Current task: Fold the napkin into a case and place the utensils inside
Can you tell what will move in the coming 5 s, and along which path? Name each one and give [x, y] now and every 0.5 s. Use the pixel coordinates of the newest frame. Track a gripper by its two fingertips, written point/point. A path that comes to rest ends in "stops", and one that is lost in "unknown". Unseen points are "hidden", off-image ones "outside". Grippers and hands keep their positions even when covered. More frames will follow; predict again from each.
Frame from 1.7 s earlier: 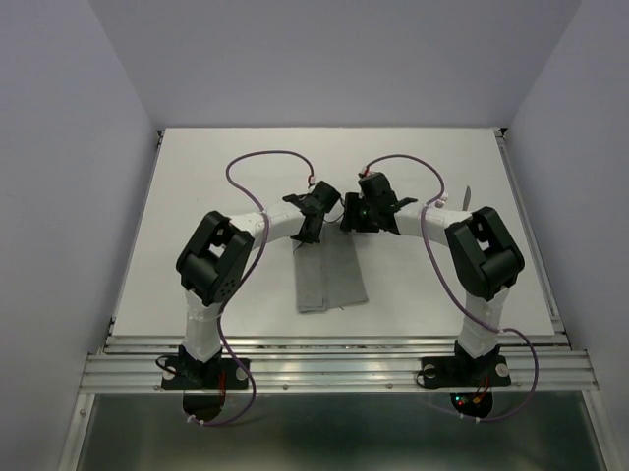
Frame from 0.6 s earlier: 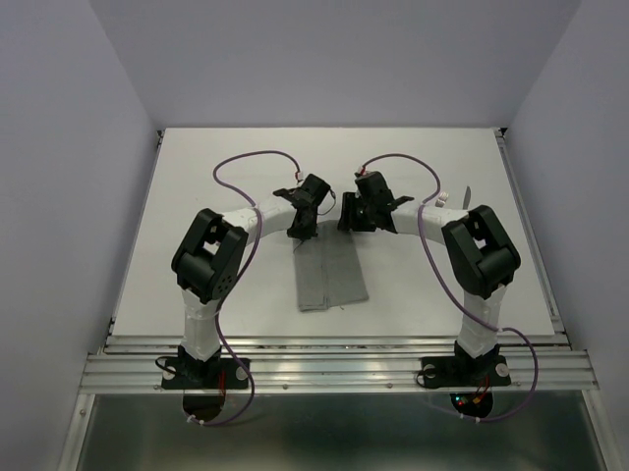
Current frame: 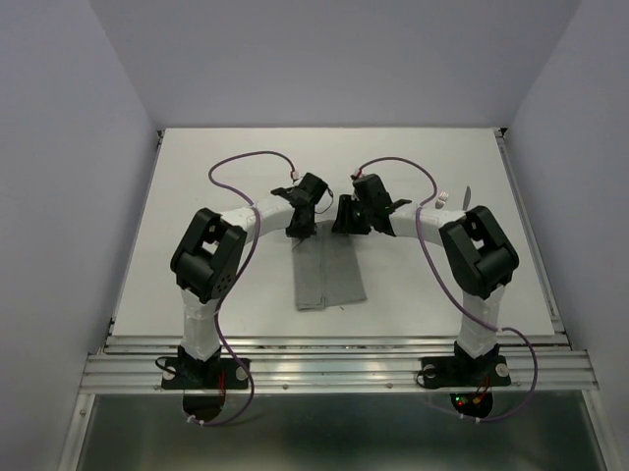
robot's left gripper: [302, 236]/[302, 236] [299, 230]/[309, 230] [307, 230]/[322, 230] [312, 235]/[321, 235] [317, 235]/[317, 235] [318, 232]/[318, 232] [315, 230]/[315, 230] [314, 231]/[319, 231] [320, 220]/[321, 220] [296, 209]/[296, 209] [306, 220]/[306, 220]
robot's right gripper: [335, 229]/[346, 230] [342, 230]/[356, 232] [347, 235]/[361, 237] [347, 237]/[360, 238] [344, 242]/[351, 243] [346, 245]/[348, 245] [347, 245]/[347, 245] [347, 244]/[348, 244] stops

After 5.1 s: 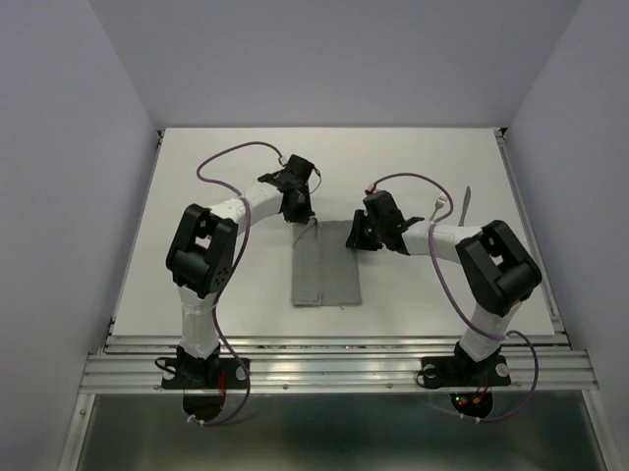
robot's right gripper: [347, 243]/[354, 244] [342, 229]/[353, 231] [343, 224]/[343, 224] [339, 221]/[339, 221] [322, 223]/[322, 223] [315, 231]/[315, 231] [313, 230]/[313, 230] [312, 229]/[312, 229] [312, 230]/[312, 230] [314, 232]/[314, 232] [313, 226]/[313, 226]

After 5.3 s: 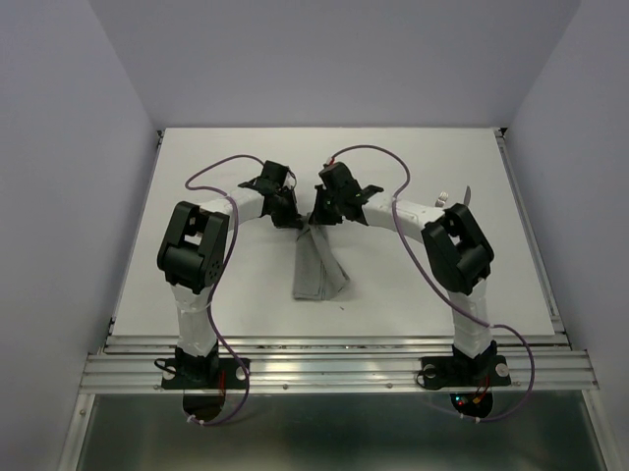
grey cloth napkin: [318, 262] [313, 259] [317, 255] [316, 252] [315, 249] [314, 248] [314, 248] [315, 248] [318, 246] [325, 251] [331, 255]
robot's left gripper: [302, 227]/[302, 227] [303, 227]/[303, 227] [300, 229]/[300, 229] [285, 245]/[299, 240] [298, 255]/[322, 245] [305, 261]/[319, 255] [300, 264]/[314, 259] [307, 269]/[307, 269] [310, 269]/[310, 269] [313, 270]/[313, 270] [323, 279]/[326, 277]
robot's right gripper: [309, 222]/[309, 222] [307, 222]/[307, 222] [307, 220]/[307, 220] [306, 216]/[306, 216] [306, 215]/[306, 215] [306, 215]/[306, 215] [306, 215]/[306, 215] [304, 214]/[315, 217] [320, 219]/[334, 221] [336, 250]/[336, 250] [336, 256]/[337, 256]

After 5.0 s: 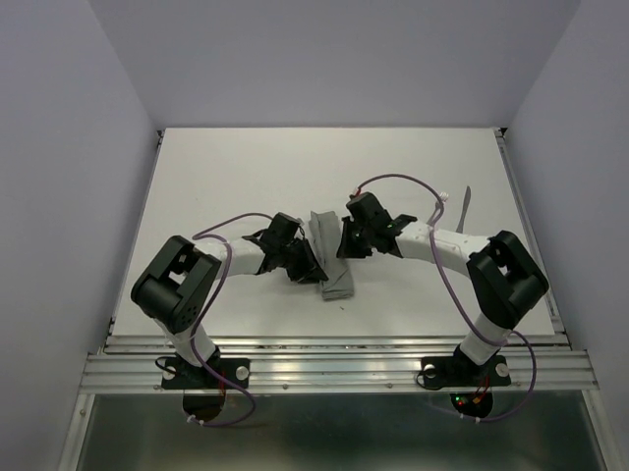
grey cloth napkin: [331, 255] [331, 255] [333, 254] [337, 253] [341, 251] stops
robot's left gripper: [323, 279]/[326, 277] [313, 274]/[324, 269] [285, 245]/[296, 239] [287, 226]/[297, 220] [284, 227]/[295, 221] [272, 219]/[282, 214] [272, 219]/[282, 215] [274, 221]/[284, 216] [274, 221]/[284, 216] stops
robot's right gripper: [336, 256]/[337, 256] [337, 268]/[337, 268] [335, 265]/[336, 265] [341, 288]/[341, 288] [364, 277]/[365, 277] [331, 225]/[344, 223] [307, 222]/[324, 218] stops

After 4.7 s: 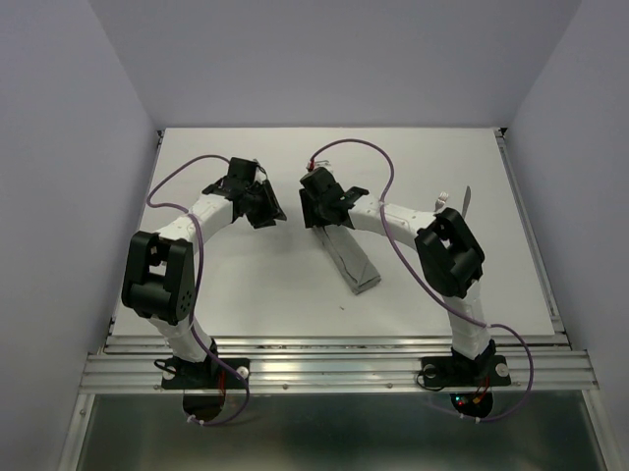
grey cloth napkin: [344, 250] [344, 252] [345, 254] [355, 261] [358, 263] [360, 264] [361, 265] [361, 265] [363, 267] stops
robot's left gripper: [276, 223]/[286, 218] [279, 226]/[288, 221] [282, 229]/[293, 224] [306, 244]/[316, 241] [323, 239]/[331, 239] [328, 237]/[336, 238] [332, 243]/[338, 244] [335, 243]/[335, 243] [335, 243]/[335, 243] [338, 245]/[338, 245] [337, 249]/[339, 249]
robot's right gripper: [310, 219]/[326, 216] [314, 222]/[321, 221] [319, 225]/[319, 225] [334, 226]/[334, 226] [335, 226]/[335, 226] [335, 228]/[335, 228] [335, 228]/[335, 228] [335, 228]/[335, 228] [339, 233]/[339, 233] [343, 235]/[343, 235] [344, 234]/[344, 234]

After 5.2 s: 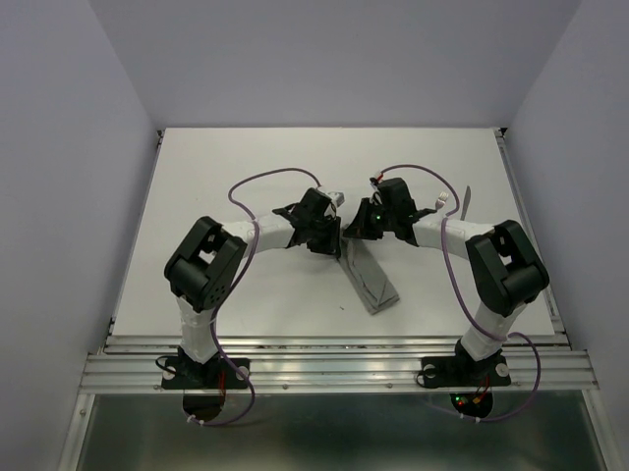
robot's left gripper: [335, 253]/[339, 253] [334, 238]/[340, 239] [334, 241]/[342, 243] [335, 247]/[343, 249] [337, 242]/[337, 242] [340, 243]/[340, 243] [340, 243]/[340, 243] [342, 241]/[342, 241] [342, 238]/[342, 238] [348, 236]/[348, 236] [350, 236]/[350, 236]
robot's right gripper: [344, 235]/[344, 235] [344, 234]/[344, 234] [344, 233]/[344, 233] [344, 233]/[344, 233] [346, 235]/[346, 235] [347, 240]/[347, 240] [347, 247]/[347, 247] [351, 246]/[351, 246] stops

